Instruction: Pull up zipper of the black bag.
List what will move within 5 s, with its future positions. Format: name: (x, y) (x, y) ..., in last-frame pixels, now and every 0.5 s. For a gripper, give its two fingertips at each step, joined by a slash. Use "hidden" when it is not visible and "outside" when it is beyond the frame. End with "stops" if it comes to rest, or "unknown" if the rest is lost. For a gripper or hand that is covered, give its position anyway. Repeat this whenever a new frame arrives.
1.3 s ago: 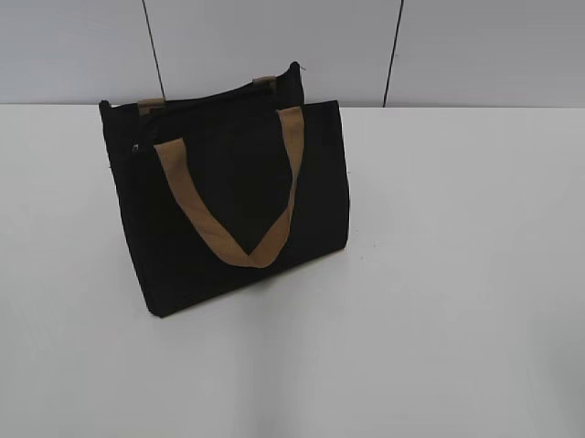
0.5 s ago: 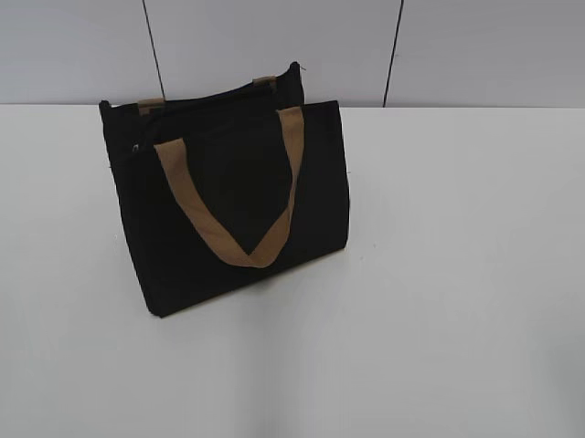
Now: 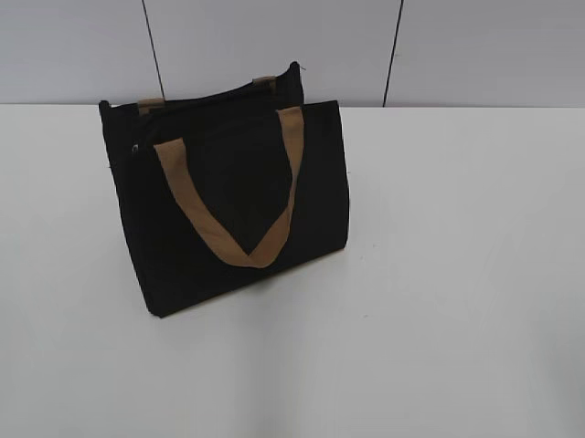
robot's left gripper: outside outside outside/(11, 160) (84, 198)/(107, 220) (121, 217)/(134, 246) (127, 197)/(141, 226) (137, 199)/(142, 210) (126, 190)/(126, 191) (95, 139)/(96, 139) (85, 129)/(85, 130) (84, 129)/(85, 130)
robot's right gripper: outside outside outside outside outside (511, 51)/(537, 35) (486, 47)/(511, 30) (436, 17)/(462, 2) (257, 55)/(284, 42) (136, 84)/(166, 76) (107, 125)/(137, 120)

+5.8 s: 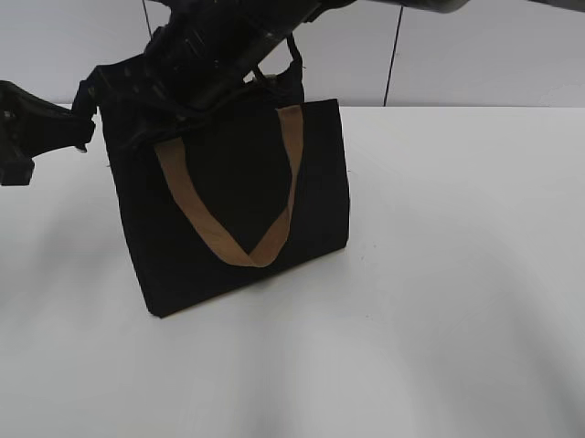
robot's left gripper: (87, 129)/(87, 129) (86, 127)/(87, 128) (83, 119)/(84, 119) (78, 113)/(79, 113) (77, 120)/(78, 121) (57, 159)/(58, 160) (43, 180)/(43, 180) (43, 179)/(43, 180) (39, 165)/(54, 178) outside/(16, 144) outside
robot's right gripper: (115, 140)/(137, 136) (125, 132)/(125, 132) (121, 139)/(138, 137) (114, 125)/(138, 123) (139, 129)/(141, 128) (168, 130)/(169, 129) (214, 117)/(215, 117) (299, 98)/(300, 98) (317, 75)/(337, 72) (383, 58)/(415, 40) outside

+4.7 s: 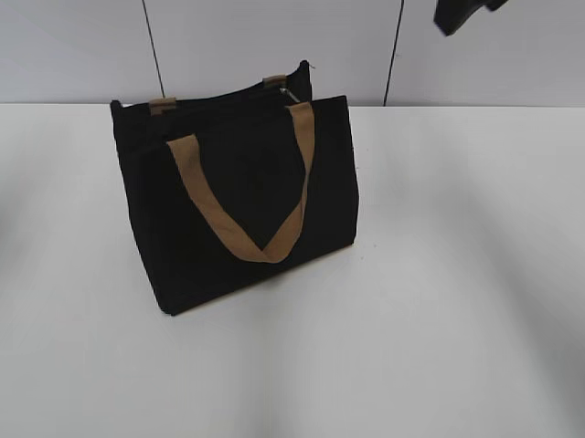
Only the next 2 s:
robot's right gripper: (453, 31)/(493, 9) outside outside outside outside

